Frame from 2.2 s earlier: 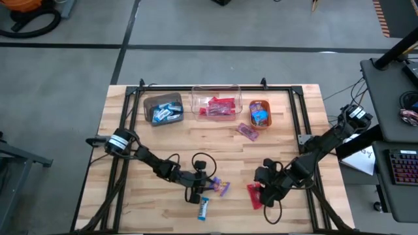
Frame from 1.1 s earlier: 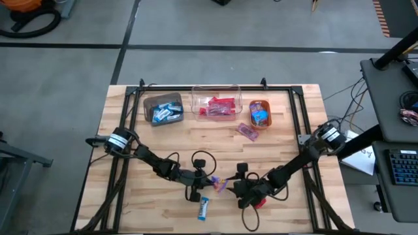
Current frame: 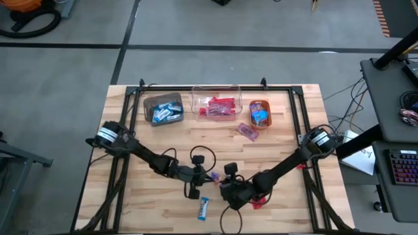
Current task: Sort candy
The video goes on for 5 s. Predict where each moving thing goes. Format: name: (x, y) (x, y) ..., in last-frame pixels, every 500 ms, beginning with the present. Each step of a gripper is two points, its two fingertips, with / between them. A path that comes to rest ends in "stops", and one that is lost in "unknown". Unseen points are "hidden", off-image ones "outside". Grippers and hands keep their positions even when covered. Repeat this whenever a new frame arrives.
purple candy packet: (219, 180) (235, 144) (250, 114) (257, 105) (257, 109) stops
robot's left gripper: (213, 181)/(213, 181) (204, 176)/(204, 177) (204, 178)/(204, 178) (206, 175)/(206, 176) (207, 170)/(207, 171) (207, 170)/(207, 171) (207, 170)/(207, 171) (206, 177)/(206, 178) (205, 179)/(205, 179) (205, 179)/(205, 179) (207, 188)/(206, 188)
robot's right gripper: (221, 182)/(221, 182) (232, 163)/(232, 163) (256, 113)/(256, 113) (259, 102)/(259, 102) (260, 106)/(260, 106) (257, 110)/(262, 105) (256, 117)/(262, 111) (248, 151)/(252, 144) (254, 180)/(259, 174) (258, 197)/(265, 191) (255, 198)/(261, 193)

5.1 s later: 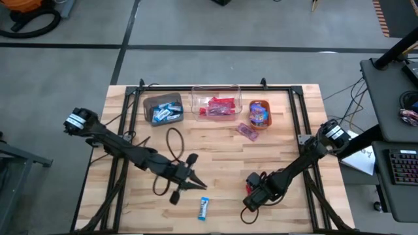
red candy packet: (255, 195) (245, 187) (235, 178) (222, 142) (219, 102) (224, 96) (222, 101) stops
robot's left gripper: (207, 188)/(206, 189) (206, 188)/(206, 188) (204, 187)/(204, 188) (198, 186)/(198, 186) (198, 186)/(198, 186) (198, 186)/(198, 186) (197, 186)/(197, 186) (188, 194)/(188, 194) (189, 200)/(189, 201) (200, 206)/(200, 206) (200, 205)/(200, 206)
robot's right gripper: (255, 197)/(260, 193) (255, 192)/(255, 192) (242, 187)/(242, 187) (222, 140)/(222, 140) (224, 94)/(224, 94) (226, 92)/(227, 91) (224, 97)/(227, 92) (226, 133)/(227, 128) (239, 169)/(240, 163) (250, 187)/(249, 180) (254, 193)/(254, 185)

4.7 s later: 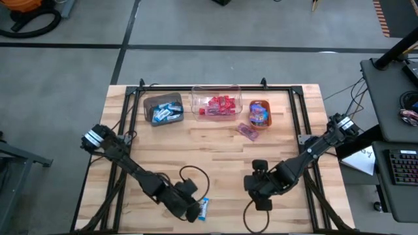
blue and white candy bar: (203, 208) (203, 208) (204, 209) (204, 209) (196, 185) (187, 160) (177, 126) (169, 107) (167, 111) stops
robot's left gripper: (199, 205)/(199, 205) (200, 205)/(203, 208) (201, 201)/(207, 209) (203, 204)/(205, 207) (204, 204)/(204, 204) (186, 163)/(186, 163) (168, 112)/(168, 112) (161, 105)/(161, 105) (162, 105)/(162, 105) (167, 107)/(170, 110) (183, 112)/(184, 117)
robot's right gripper: (253, 191)/(252, 184) (255, 193)/(254, 186) (255, 193)/(255, 186) (255, 193)/(254, 186) (255, 193)/(254, 186) (251, 189)/(251, 181) (245, 181)/(246, 174) (240, 171)/(242, 165) (237, 156)/(239, 150) (244, 149)/(247, 144) (250, 141)/(255, 138)

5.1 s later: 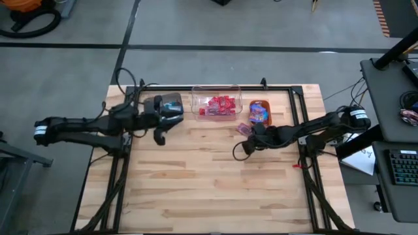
pink candy packet: (248, 131) (246, 133) (244, 136) (237, 131) (231, 106) (226, 102) (226, 110) stops
robot's left gripper: (183, 113)/(183, 118) (184, 108)/(184, 112) (191, 110)/(191, 115) (194, 115)/(194, 119) (194, 118)/(194, 122) (182, 127)/(182, 132) (167, 133)/(167, 138) (164, 140)/(163, 144) (164, 148)/(163, 152) (168, 149)/(166, 153) (169, 150)/(168, 154)
robot's right gripper: (250, 140)/(254, 137) (249, 138)/(254, 136) (249, 145)/(249, 144) (242, 138)/(242, 138) (235, 111)/(235, 111) (229, 103)/(229, 102) (228, 107)/(231, 102) (234, 120)/(235, 114) (251, 126)/(252, 121) (258, 128)/(258, 125) (258, 130)/(258, 127)

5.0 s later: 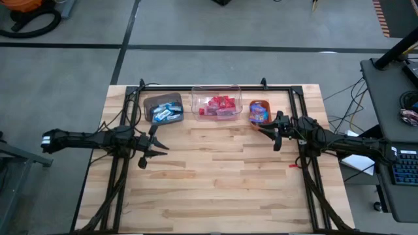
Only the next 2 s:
robot's right gripper: (258, 130)/(258, 127) (264, 134)/(264, 131) (263, 142)/(263, 138) stops

